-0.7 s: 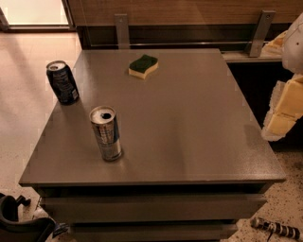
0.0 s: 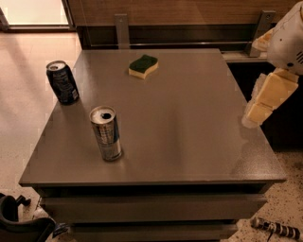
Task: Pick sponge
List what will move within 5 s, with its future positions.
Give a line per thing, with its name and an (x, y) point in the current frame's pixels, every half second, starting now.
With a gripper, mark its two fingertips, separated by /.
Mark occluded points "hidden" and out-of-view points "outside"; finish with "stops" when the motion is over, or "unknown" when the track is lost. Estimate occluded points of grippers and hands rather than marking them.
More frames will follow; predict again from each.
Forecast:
robot gripper: (248, 124)/(253, 45) (205, 101)/(226, 38) (163, 78)/(199, 31) (155, 70)/(197, 29) (152, 66)/(196, 26) (141, 69)/(185, 34) (130, 73)/(173, 41) (128, 76)/(169, 47) (126, 78)/(165, 53) (126, 80)/(162, 58) (127, 78)/(158, 60)

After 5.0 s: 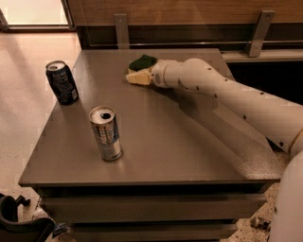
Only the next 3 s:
green and yellow sponge: (143, 66) (141, 66) (140, 66) (140, 66) (141, 57) (145, 44) (151, 30)
robot gripper: (127, 78)/(158, 60) (130, 76)/(150, 62) (131, 74)/(147, 62) (131, 74)/(147, 62) (133, 66)/(149, 53) (138, 53)/(153, 40) (145, 39)/(159, 25)

